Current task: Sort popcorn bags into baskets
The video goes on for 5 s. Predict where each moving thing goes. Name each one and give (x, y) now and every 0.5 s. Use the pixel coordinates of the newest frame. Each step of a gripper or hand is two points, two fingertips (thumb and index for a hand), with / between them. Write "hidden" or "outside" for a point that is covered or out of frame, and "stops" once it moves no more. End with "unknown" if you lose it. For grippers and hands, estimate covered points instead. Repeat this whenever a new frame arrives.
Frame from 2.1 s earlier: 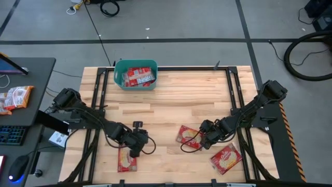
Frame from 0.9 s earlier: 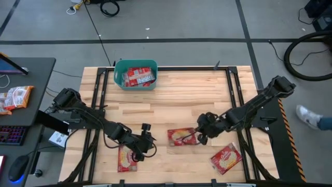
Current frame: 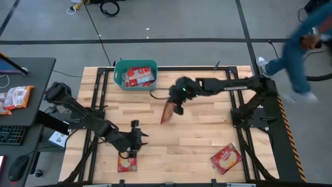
red popcorn bag: (169, 110) (147, 91) (135, 76) (134, 73) (133, 71) (133, 70) (135, 70) (135, 71) (134, 75) stops
hand on the right: outside outside outside (159, 177)/(157, 169) (160, 174)/(158, 167) (160, 172)/(158, 164) (162, 174)/(161, 166) (168, 178)/(169, 170) (175, 184)/(172, 175) outside outside
robot's left gripper: (149, 137)/(148, 144) (141, 130)/(142, 137) (138, 128)/(139, 135) (138, 125)/(140, 132) (139, 122)/(141, 128) (140, 124)/(141, 130) (140, 123)/(141, 129) (140, 120)/(142, 126) (140, 119)/(142, 125) (141, 120)/(142, 126) (143, 118)/(144, 124)
robot's right gripper: (168, 103)/(168, 103) (146, 86)/(146, 85) (133, 61)/(133, 61) (133, 61)/(133, 61) (130, 58)/(130, 58) (133, 55)/(133, 55) (132, 54)/(132, 54) (147, 68)/(147, 67) (156, 72)/(156, 70) (171, 93)/(172, 90) (180, 118)/(179, 116)

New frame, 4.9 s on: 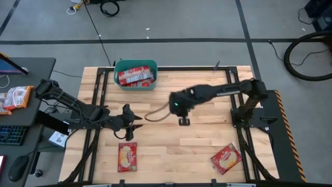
red popcorn bag: (127, 157) (127, 157) (127, 157) (127, 157) (130, 155) (136, 151) (148, 147) (154, 146) stops
robot's left gripper: (142, 119)/(143, 125) (144, 121)/(144, 126) (131, 147)/(130, 153) (124, 152)/(121, 159) (121, 154)/(116, 159) (129, 150)/(124, 152) (146, 141)/(143, 144) (149, 142)/(145, 144) (153, 145)/(148, 146) (151, 145)/(147, 146) (158, 149)/(154, 150)
robot's right gripper: (176, 115)/(176, 112) (194, 129)/(194, 127) (197, 137)/(197, 134) (194, 134)/(195, 131) (193, 132)/(194, 129) (192, 130)/(193, 127) (183, 135)/(183, 132) (174, 147)/(174, 145) (166, 149)/(166, 147) (164, 149)/(164, 147) (163, 148)/(163, 146)

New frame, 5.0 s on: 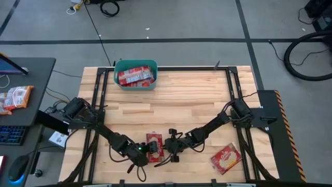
red popcorn bag: (155, 148) (151, 139) (145, 125) (135, 81) (137, 74) (136, 72) (134, 70) (132, 68) stops
red popcorn bag: (226, 158) (226, 158) (226, 158) (226, 158) (226, 158) (226, 158) (226, 158) (226, 158) (222, 157) (216, 154) (203, 144)
robot's left gripper: (158, 149)/(154, 150) (153, 147)/(152, 147) (145, 127)/(145, 128) (134, 84)/(134, 85) (134, 75)/(134, 75) (134, 68)/(135, 72) (146, 84)/(147, 90) (153, 112)/(152, 118) (154, 117)/(152, 123) (154, 117)/(152, 123) (153, 120)/(151, 126)
robot's right gripper: (163, 148)/(163, 146) (164, 149)/(163, 147) (170, 137)/(170, 135) (170, 136)/(170, 134) (171, 137)/(171, 135) (171, 139)/(172, 137) (181, 136)/(181, 135) (206, 148)/(206, 146) (228, 163)/(228, 161) (204, 153)/(204, 152) (201, 142)/(201, 141)

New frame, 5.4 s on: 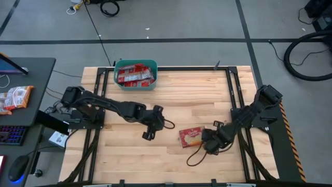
red popcorn bag: (193, 137) (190, 136) (187, 136) (185, 135) (186, 135) (185, 135) (182, 133) (157, 117) (155, 77) (150, 60) (148, 62)
robot's left gripper: (162, 123)/(160, 129) (169, 126)/(166, 132) (168, 127)/(166, 133) (169, 136)/(165, 140) (173, 137)/(169, 140) (172, 138)/(170, 139) (171, 136)/(170, 137) (161, 108)/(161, 108) (149, 68)/(149, 68) (147, 50)/(147, 50) (141, 56)/(141, 57)
robot's right gripper: (212, 139)/(212, 138) (207, 141)/(208, 137) (200, 143)/(200, 139) (195, 140)/(195, 136) (193, 141)/(193, 137) (192, 142)/(193, 138) (194, 143)/(194, 139) (195, 139)/(196, 135) stops

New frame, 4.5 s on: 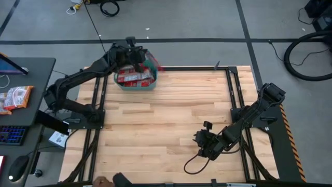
red popcorn bag: (150, 60) (148, 62) (140, 67) (138, 69) (135, 72) (134, 74) (132, 76) stops
hand on the left: (112, 186)/(113, 182) (108, 186)/(111, 180) (103, 186)/(106, 182) outside outside outside outside outside outside outside outside
robot's left gripper: (147, 50)/(147, 50) (141, 56)/(141, 57) (132, 64)/(132, 64) (126, 73)/(126, 73) (123, 77)/(123, 78) (122, 72)/(123, 77) (135, 77)/(136, 81) (136, 79)/(136, 82) (128, 86)/(128, 88) (124, 92)/(124, 93) (128, 97)/(128, 97)
robot's right gripper: (193, 140)/(194, 136) (193, 140)/(194, 136) (193, 141)/(194, 137) (192, 141)/(193, 137) (192, 142)/(193, 137) (193, 138)/(194, 134) (198, 124)/(198, 121) (202, 111)/(202, 108) (207, 99)/(207, 97) (210, 96)/(210, 94) (210, 91)/(211, 89)

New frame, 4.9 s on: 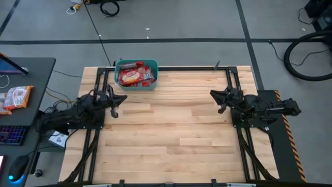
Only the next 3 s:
hand on the left: outside outside outside outside (19, 184)/(12, 182) (29, 169)/(27, 164) (31, 167)/(31, 162)
robot's left gripper: (127, 96)/(128, 96) (129, 104)/(129, 105) stops

